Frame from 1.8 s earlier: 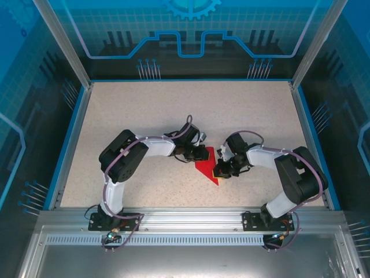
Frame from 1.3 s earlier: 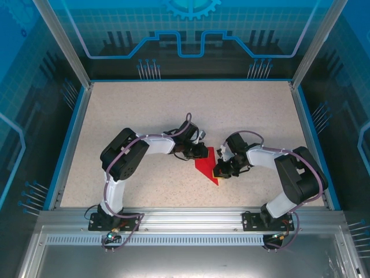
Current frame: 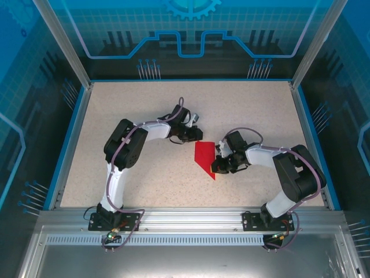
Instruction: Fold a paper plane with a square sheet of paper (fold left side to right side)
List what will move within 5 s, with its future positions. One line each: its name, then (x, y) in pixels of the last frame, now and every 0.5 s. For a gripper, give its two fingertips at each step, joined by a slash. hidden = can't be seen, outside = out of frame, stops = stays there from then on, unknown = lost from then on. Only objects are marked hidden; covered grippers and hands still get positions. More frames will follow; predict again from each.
folded red paper: (206, 157) (206, 158) (206, 159) (206, 159) (207, 158) (207, 148) (205, 119) (201, 123) (202, 125) (203, 127) hidden
robot's left gripper: (199, 136)/(201, 136) (183, 131)/(189, 129) (196, 145)/(202, 142) (198, 147)/(205, 145) (202, 148)/(207, 146) (207, 137)/(207, 136) (199, 108)/(199, 108) (196, 110)/(196, 110) (196, 111)/(196, 111) (192, 113)/(198, 116) (146, 113)/(161, 112)
robot's right gripper: (212, 171)/(212, 171) (212, 172)/(215, 173) (221, 150)/(236, 149) (227, 154)/(243, 154) (228, 155)/(244, 155) (227, 153)/(241, 154) (226, 137)/(231, 137) (209, 142)/(211, 139) (208, 135)/(208, 132) (210, 133)/(210, 133) (207, 141)/(207, 141)

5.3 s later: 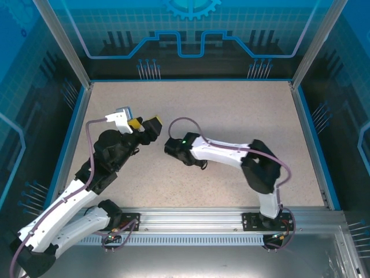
folded red paper: hidden hidden (204, 159) (205, 158) (205, 154) (203, 148) (203, 154) (203, 154) (203, 157) stops
robot's left gripper: (137, 117)/(153, 113) (139, 121)/(156, 116) (155, 127)/(169, 118) (182, 148)/(194, 142) (196, 146)/(198, 145) (196, 133)/(196, 133) (196, 141)/(196, 141) (191, 140)/(197, 142) (179, 145)/(191, 152) (200, 162)/(212, 172) (200, 164)/(210, 171)
robot's right gripper: (209, 149)/(209, 149) (201, 163)/(205, 158) (202, 159)/(217, 152) (216, 151)/(230, 151) (216, 151)/(230, 150) (215, 143)/(224, 143) (210, 142)/(212, 140) (209, 144)/(209, 144) (210, 149)/(210, 149) (212, 148)/(212, 148) (213, 148)/(213, 148)

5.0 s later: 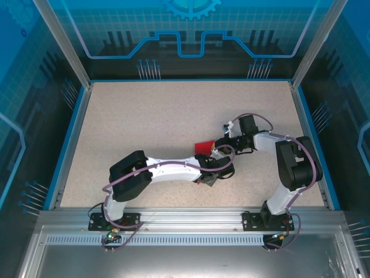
robot's left gripper: (200, 164)/(210, 171) (203, 167)/(208, 170) (206, 169)/(206, 169) (208, 170)/(208, 170) (207, 169)/(207, 169) (206, 165)/(206, 165) (204, 163)/(204, 163) (202, 164)/(203, 164) (202, 164)/(202, 164) (199, 163)/(202, 161) (196, 154)/(199, 152)
robot's right gripper: (213, 148)/(213, 148) (213, 149)/(213, 149) (212, 150)/(214, 150) (223, 134)/(232, 138) (225, 150)/(235, 155) (215, 155)/(225, 158) (207, 158)/(216, 160) (204, 155)/(211, 157) stops

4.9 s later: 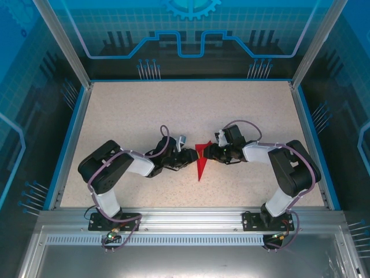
robot's right gripper: (203, 154)/(210, 157) (203, 154)/(210, 157) (203, 148)/(212, 152) (200, 143)/(210, 149) (197, 143)/(208, 149) (197, 144)/(208, 149) (197, 143)/(209, 148) (202, 140)/(209, 143) (199, 144)/(206, 147) (200, 146)/(207, 148) (201, 147)/(207, 150)

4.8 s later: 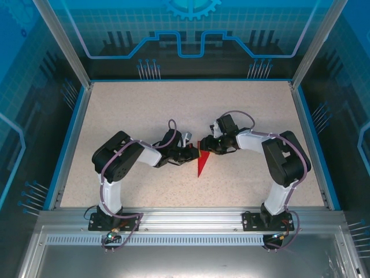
robot's left gripper: (200, 153)/(200, 153) (200, 153)/(200, 153) (196, 154)/(198, 153) (205, 160)/(206, 159) (204, 163)/(205, 163) (203, 165)/(204, 165) stops
robot's right gripper: (200, 147)/(207, 150) (201, 148)/(207, 150) (202, 149)/(208, 151) (202, 149)/(208, 151) (202, 149)/(208, 151) (202, 149)/(208, 151) (202, 148)/(207, 150) (205, 148)/(209, 149) (201, 155)/(206, 156) (201, 152)/(205, 153) (202, 150)/(206, 151)

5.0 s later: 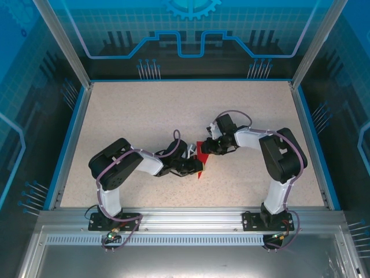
robot's left gripper: (204, 166)/(204, 166) (204, 166)/(204, 166) (204, 166)/(204, 166) (204, 166)/(204, 166) (203, 166)/(203, 166) (204, 170)/(205, 170) (203, 172)/(204, 171) (200, 173)/(200, 173) (199, 167)/(201, 165) stops
robot's right gripper: (202, 150)/(206, 151) (207, 143)/(211, 144) (214, 134)/(218, 135) (204, 148)/(207, 149) (201, 154)/(204, 154) (201, 153)/(204, 154) (202, 153)/(204, 154) (202, 153)/(205, 154) (202, 153)/(205, 154) (202, 153)/(205, 153) (204, 159)/(206, 159)

